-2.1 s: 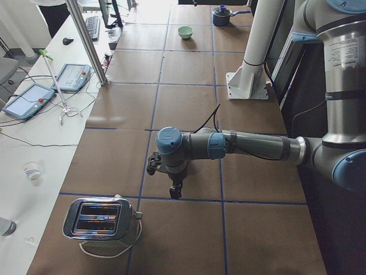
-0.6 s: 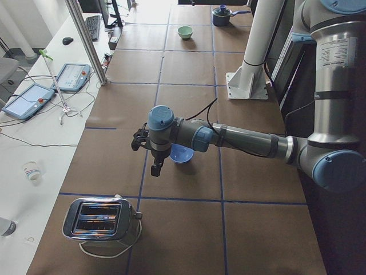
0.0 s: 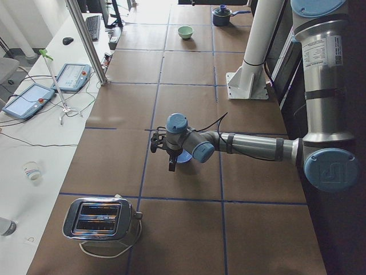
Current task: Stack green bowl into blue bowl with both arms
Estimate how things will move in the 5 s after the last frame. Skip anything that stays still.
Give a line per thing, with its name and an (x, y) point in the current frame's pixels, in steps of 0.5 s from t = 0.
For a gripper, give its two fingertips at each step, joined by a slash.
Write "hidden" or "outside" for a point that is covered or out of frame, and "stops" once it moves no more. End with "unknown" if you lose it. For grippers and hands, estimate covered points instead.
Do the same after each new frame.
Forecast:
blue bowl: (181, 154) (181, 154) (181, 152) (173, 128) (166, 103) (177, 82) (182, 77) (182, 79) hidden hidden hidden
robot's left gripper: (172, 169)/(175, 153) (179, 171)/(181, 156) (180, 166)/(180, 160) (173, 150)/(173, 149) (167, 114)/(167, 113) (183, 85)/(183, 85) (185, 85)/(185, 84) (185, 87)/(184, 86) (183, 91)/(182, 83) (176, 116)/(181, 105) (168, 173)/(176, 156)

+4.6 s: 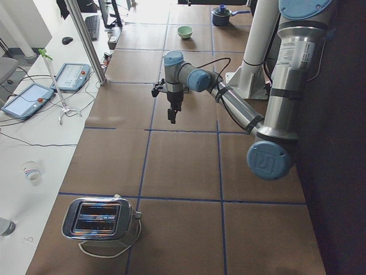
green bowl: (185, 32) (185, 32) (185, 32) (185, 32) (185, 32) (185, 32) (181, 33) (180, 49) (179, 68) (181, 75) (182, 76)
robot's left gripper: (174, 124)/(179, 112) (170, 185)/(177, 166) (176, 204)/(183, 182) stops
robot's right gripper: (190, 7)/(188, 3) (188, 9)/(187, 4) (187, 16)/(187, 12) (185, 26)/(186, 22) (187, 31)/(187, 28) (187, 30)/(187, 30) (182, 31)/(182, 31) (178, 47)/(179, 47) (182, 65)/(183, 64) (185, 71)/(186, 71) (185, 73)/(186, 71)

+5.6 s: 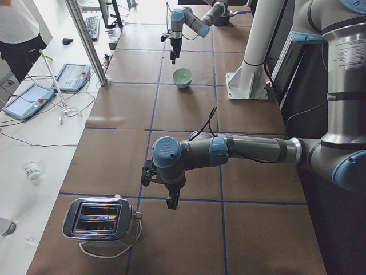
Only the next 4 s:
robot's right gripper: (175, 65)/(178, 60) (165, 40)/(167, 35) (174, 22)/(173, 17) (187, 11)/(185, 6) (194, 7)/(193, 3) stops

